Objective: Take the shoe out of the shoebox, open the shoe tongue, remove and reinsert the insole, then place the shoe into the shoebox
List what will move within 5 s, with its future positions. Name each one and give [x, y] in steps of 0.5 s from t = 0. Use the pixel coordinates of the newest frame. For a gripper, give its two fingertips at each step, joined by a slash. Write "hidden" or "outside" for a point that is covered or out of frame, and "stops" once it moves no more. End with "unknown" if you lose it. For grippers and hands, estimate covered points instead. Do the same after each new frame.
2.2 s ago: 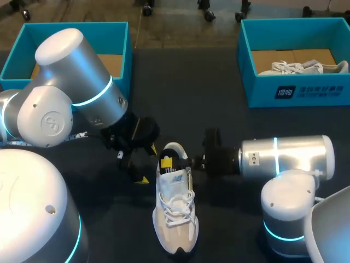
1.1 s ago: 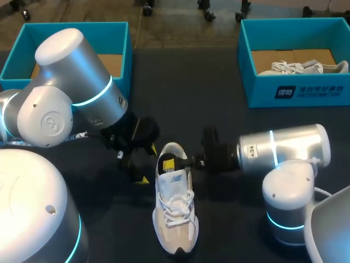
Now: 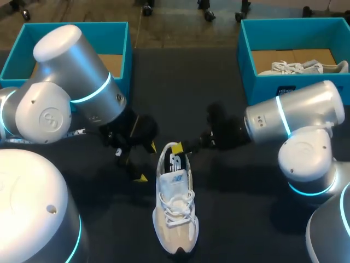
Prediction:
robot's left gripper: [152, 155]/[145, 180] [135, 143]/[125, 167] [119, 124]/[107, 146] [115, 114]/[99, 135] [102, 101]/[78, 119] [100, 95]/[74, 111] [82, 81]/[53, 93] [84, 78]/[55, 90] stops
robot's right gripper: [172, 152]/[178, 153] [189, 135]/[194, 138] [196, 120]/[196, 121] [193, 116]/[193, 116] [179, 124]/[179, 124] [173, 127]/[173, 127] [167, 148]/[167, 148] [160, 153]/[160, 153] [170, 165]/[170, 165] [179, 167]/[179, 167] [180, 170]/[180, 170]

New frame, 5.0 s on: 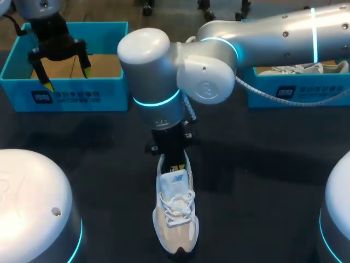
robot's left gripper: [84, 78]/[55, 90] [84, 78]/[55, 90] [84, 78]/[55, 90] [84, 78]/[55, 90] [75, 68]/[45, 80] [69, 67]/[40, 79] stops
robot's right gripper: [180, 170]/[180, 170] [177, 167]/[177, 167] [183, 165]/[183, 165] [181, 172]/[181, 172] [180, 170]/[180, 170] [179, 177]/[179, 177] [183, 171]/[183, 171] [185, 173]/[185, 173] [183, 168]/[183, 168] [181, 172]/[181, 172] [182, 169]/[182, 169]

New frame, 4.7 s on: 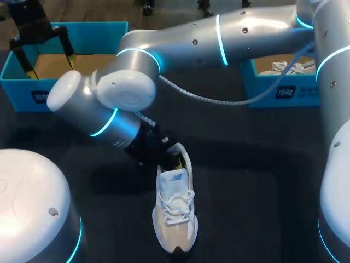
robot's right gripper: [182, 172]/[182, 172] [185, 171]/[185, 171] [183, 175]/[183, 175] [183, 176]/[183, 176] [180, 170]/[180, 170] [176, 172]/[176, 172] [186, 177]/[186, 177] [187, 180]/[187, 180] [191, 184]/[191, 184] [183, 182]/[183, 182] [181, 176]/[181, 176]

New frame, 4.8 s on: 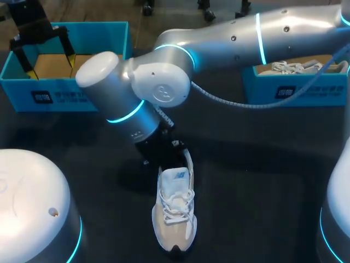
robot's right gripper: [181, 179]/[181, 179] [184, 171]/[184, 171] [176, 174]/[187, 170] [162, 180]/[191, 172] [159, 184]/[190, 178] [154, 190]/[186, 186] [150, 202]/[184, 198] [158, 210]/[177, 206] [172, 195]/[183, 194] [177, 186]/[187, 185] [172, 178]/[182, 176]

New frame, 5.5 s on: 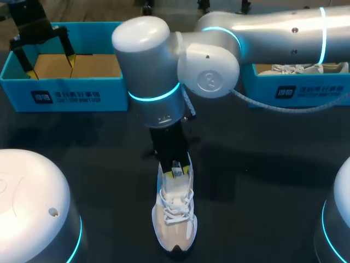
white sneaker: [175, 197] [175, 197] [175, 197] [175, 197] [175, 197] [175, 197] [175, 193] [180, 186] [195, 155] [205, 133] [235, 100]
robot's right gripper: [173, 177]/[182, 174] [168, 165]/[189, 146] [169, 156]/[180, 129] [172, 155]/[173, 129] [176, 158]/[176, 133] [177, 162]/[176, 138] [178, 158]/[178, 145] [179, 150]/[179, 146] [192, 121]/[191, 117] [203, 95]/[203, 91] [226, 72]/[226, 68]

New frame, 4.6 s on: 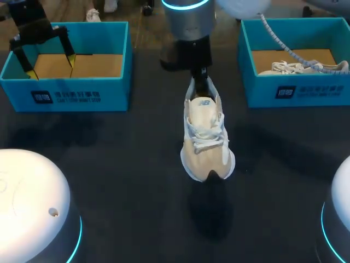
white sneaker: [207, 130] [242, 93] [267, 71] [288, 54] [310, 36] [315, 26] [307, 23] [298, 25] [289, 25] [285, 22] [287, 22]
robot's left gripper: [69, 67]/[40, 79] [69, 67]/[40, 79] [69, 67]/[40, 79] [69, 67]/[40, 79] [69, 67]/[40, 79] [69, 67]/[40, 79] [62, 56]/[39, 73] [55, 50]/[44, 67] [43, 49]/[46, 63] [34, 51]/[51, 57] [25, 54]/[51, 51]
robot's right gripper: [204, 95]/[203, 92] [233, 62]/[233, 58] [256, 40]/[255, 37] [274, 18]/[273, 14] [292, 1]/outside outside outside [306, 5]/[306, 2] [311, 12]/[313, 9] [314, 16]/[317, 14] [325, 15]/[329, 14]

